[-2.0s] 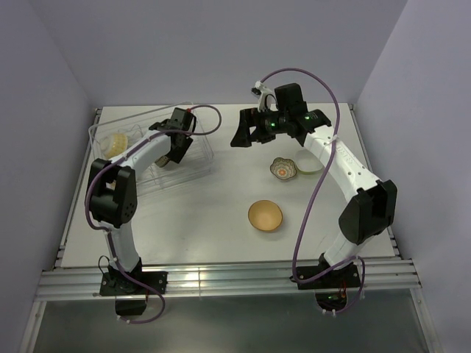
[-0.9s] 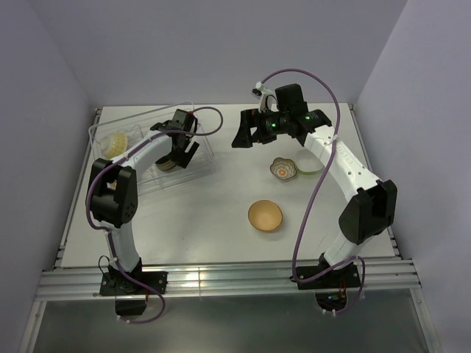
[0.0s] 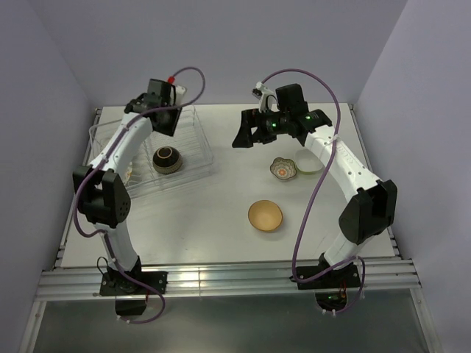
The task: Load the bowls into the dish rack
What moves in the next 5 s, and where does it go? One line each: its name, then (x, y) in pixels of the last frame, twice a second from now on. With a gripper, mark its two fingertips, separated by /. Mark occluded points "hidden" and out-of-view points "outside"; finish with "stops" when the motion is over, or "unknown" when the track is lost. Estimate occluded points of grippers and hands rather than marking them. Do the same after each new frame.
dark brown bowl: (167, 160) (167, 160) (169, 170) stops
tan bowl: (265, 215) (265, 215) (265, 215) (265, 215) (265, 215) (265, 215) (265, 215) (265, 215) (265, 215) (254, 192) (244, 168)
robot's left gripper: (165, 131)/(172, 133) (161, 140)/(165, 141) (165, 154)/(170, 155) (154, 136)/(162, 140) (148, 162)/(153, 167) (150, 166)/(156, 172) (146, 141)/(161, 156) (158, 137)/(174, 148) (160, 136)/(179, 144) (156, 130)/(171, 130) (183, 134)/(196, 134)
robot's right gripper: (233, 144)/(250, 140) (237, 145)/(253, 142) (238, 145)/(254, 141) (240, 147)/(256, 143) (245, 149)/(261, 143) (250, 152)/(267, 146) (268, 188)/(283, 179) (274, 206)/(286, 198) (273, 209)/(276, 207) (266, 194)/(266, 194) (247, 141)/(247, 141)

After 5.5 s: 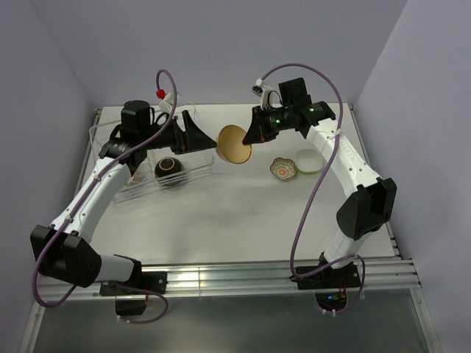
tan bowl: (233, 144) (231, 146) (230, 148) (226, 149) (211, 146) (185, 132) (159, 122) (152, 126) (157, 130) (159, 133) (160, 136)
robot's left gripper: (205, 147)/(216, 144) (212, 155)/(222, 148) (217, 154)/(223, 148) (216, 155)/(223, 149) (206, 153)/(213, 146) (177, 142)/(187, 134) (147, 126)/(164, 120) (146, 126)/(165, 125) (149, 127)/(167, 129) (148, 129)/(166, 134) (148, 131)/(165, 136)
robot's right gripper: (244, 142)/(244, 142) (241, 143)/(241, 143) (237, 146)/(237, 146) (236, 147)/(238, 147) (231, 150)/(242, 145) (230, 149)/(243, 144) (231, 149)/(244, 144) (232, 151)/(245, 145) (233, 154)/(247, 148) (234, 154)/(248, 148) (237, 154)/(251, 148)

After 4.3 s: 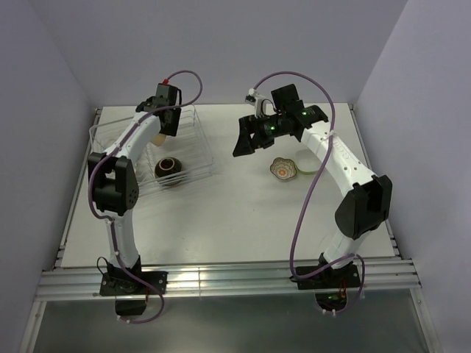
tan bowl: (158, 132) (160, 135) (160, 136) (160, 137) (160, 138) (161, 138) (163, 138) (166, 138) stops
robot's left gripper: (148, 128)/(166, 132) (149, 130)/(166, 136) (148, 130)/(165, 136) (147, 129)/(166, 136) (148, 130)/(170, 138) (149, 130)/(171, 138) (149, 130)/(170, 138) (153, 131)/(174, 142) (152, 131)/(171, 143) (152, 124)/(173, 135) (167, 126)/(176, 129)

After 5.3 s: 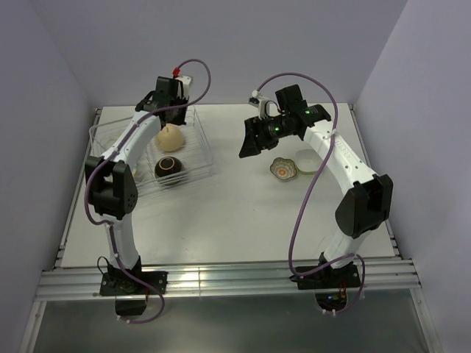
green and white bowl: (309, 162) (309, 162) (309, 162) (309, 162) (309, 162) (309, 162) (309, 160) (305, 130) (278, 123) (253, 132) (250, 134)
robot's left gripper: (182, 120)/(182, 120) (179, 133)/(184, 133) (171, 133)/(185, 132) (173, 101)/(195, 105) (174, 128)/(193, 132) (170, 128)/(190, 133) (172, 129)/(191, 134) (183, 128)/(197, 130) (212, 134)/(220, 133) (229, 137)/(240, 134) (233, 137)/(242, 133)
robot's right gripper: (240, 155)/(251, 150) (242, 157)/(254, 153) (246, 155)/(260, 150) (291, 147)/(305, 146) (315, 160)/(328, 162) (318, 161)/(324, 162) (320, 163)/(320, 163) (324, 130)/(324, 130) (278, 124)/(278, 124) (263, 131)/(263, 131) (258, 133)/(258, 133)

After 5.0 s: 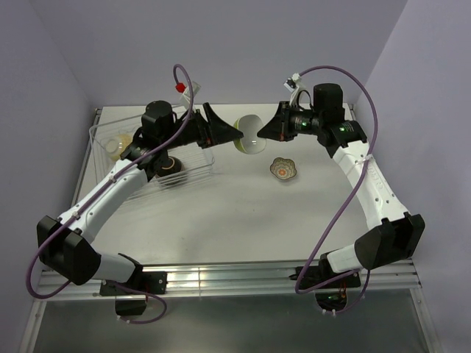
green and white bowl: (249, 135) (249, 136) (249, 137) (246, 137) (230, 131) (195, 117) (183, 115) (180, 119) hidden hidden hidden
robot's left gripper: (233, 137)/(242, 133) (236, 136)/(243, 133) (236, 138)/(242, 135) (234, 138)/(241, 136) (218, 133)/(226, 130) (187, 116)/(198, 119) (172, 111)/(183, 120) (173, 115)/(182, 126) (180, 117)/(187, 129) (179, 122)/(185, 134) (181, 126)/(186, 138)
robot's right gripper: (258, 133)/(258, 133) (257, 134)/(257, 134) (257, 136)/(257, 136) (253, 138)/(258, 137) (249, 139)/(263, 136) (250, 138)/(266, 134) (253, 137)/(269, 134) (254, 136)/(270, 134) (255, 136)/(272, 134) stops

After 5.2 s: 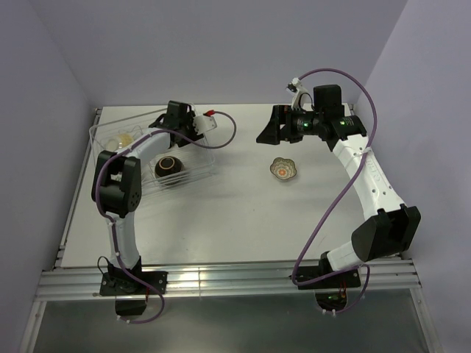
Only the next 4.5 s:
robot's left gripper: (181, 126)/(186, 138) (181, 125)/(186, 137) (181, 126)/(186, 138) (181, 129)/(184, 141) (181, 131)/(183, 144) (182, 129)/(183, 143) (182, 130)/(184, 143) (183, 130)/(186, 151) (182, 121)/(188, 143) (178, 116)/(186, 136)

